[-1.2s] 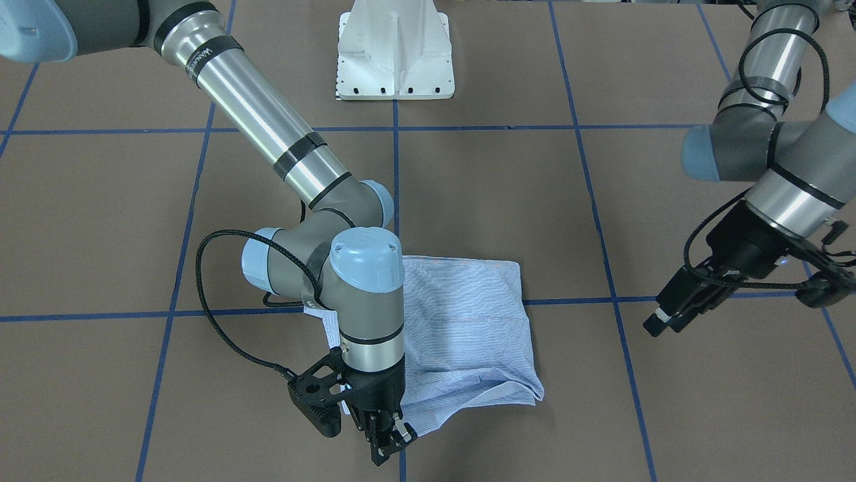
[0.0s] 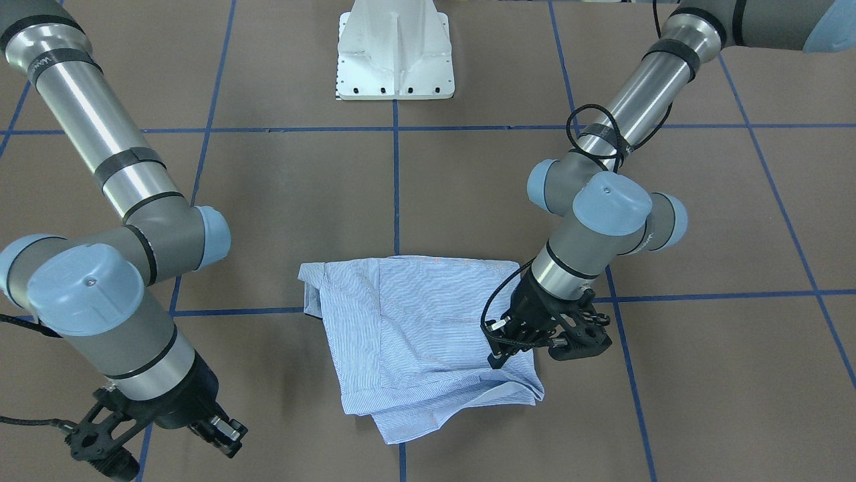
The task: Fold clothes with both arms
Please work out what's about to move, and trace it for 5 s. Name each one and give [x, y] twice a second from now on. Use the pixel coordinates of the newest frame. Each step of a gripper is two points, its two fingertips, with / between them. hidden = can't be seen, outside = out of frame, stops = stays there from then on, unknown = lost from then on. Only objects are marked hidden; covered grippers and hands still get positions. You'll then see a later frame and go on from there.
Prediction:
robot's left gripper: [493, 366]/[493, 366] [480, 361]/[479, 361] [490, 400]/[490, 400] [557, 460]/[556, 460] outside [702, 437]/[702, 437] [828, 360]/[828, 360] outside outside outside outside
robot's right gripper: [237, 451]/[237, 451] [192, 449]/[192, 449] [183, 443]/[183, 443] [180, 436]/[180, 436] [159, 434]/[159, 434] [95, 411]/[87, 408] outside outside outside outside outside

